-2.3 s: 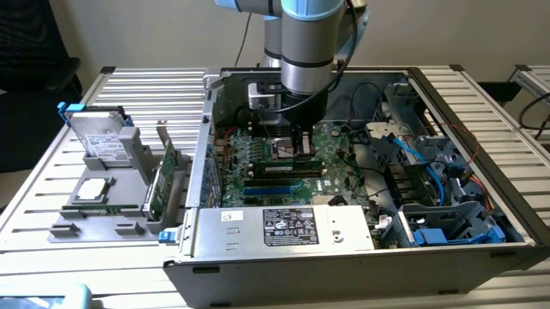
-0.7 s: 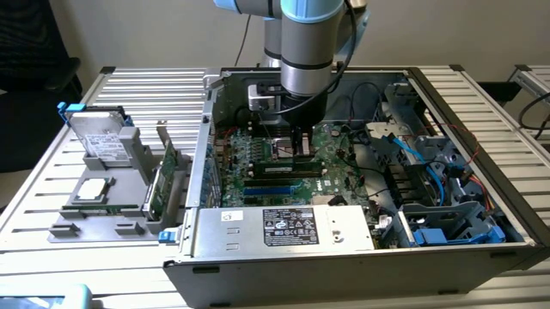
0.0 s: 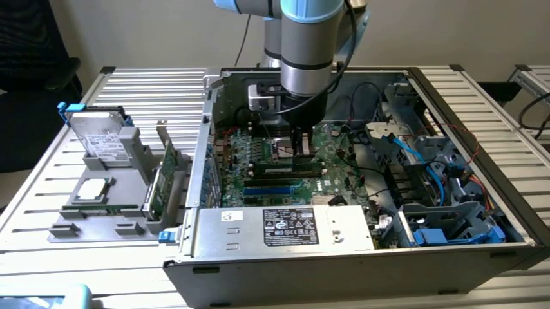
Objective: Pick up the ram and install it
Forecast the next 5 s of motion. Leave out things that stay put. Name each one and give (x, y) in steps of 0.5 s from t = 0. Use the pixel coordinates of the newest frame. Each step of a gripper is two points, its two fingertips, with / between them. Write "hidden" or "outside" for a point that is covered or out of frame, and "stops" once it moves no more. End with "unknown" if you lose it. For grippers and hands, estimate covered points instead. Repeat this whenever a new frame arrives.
gripper: (298, 167)/(298, 169) (297, 163)/(299, 170) (299, 161)/(300, 168) (301, 158)/(302, 165) (303, 158)/(304, 165) (303, 158)/(304, 165) (303, 158)/(304, 165) (303, 161)/(304, 162) (304, 161)/(304, 162) (308, 162)/(308, 162) (308, 163)/(308, 164)

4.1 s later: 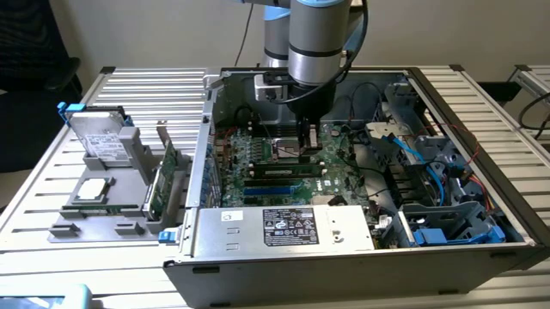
gripper: (305, 161)/(305, 162) (308, 162)/(308, 162) (308, 163)/(308, 164) (309, 163)/(309, 164) (309, 164)/(309, 165) (310, 165)/(310, 165) (310, 166)/(310, 166) (310, 166)/(310, 167) (307, 164)/(307, 165) (298, 164)/(298, 164) (287, 164)/(287, 164)

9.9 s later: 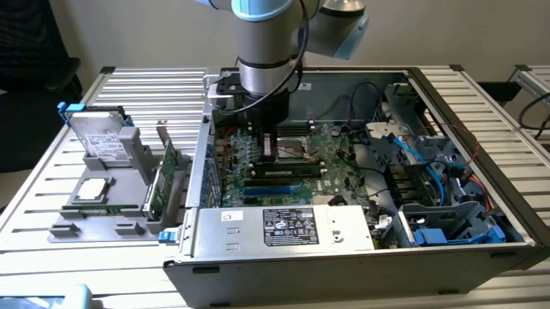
gripper: (268, 168)/(268, 168) (271, 163)/(271, 163) (279, 161)/(279, 161) (287, 160)/(287, 160) stops

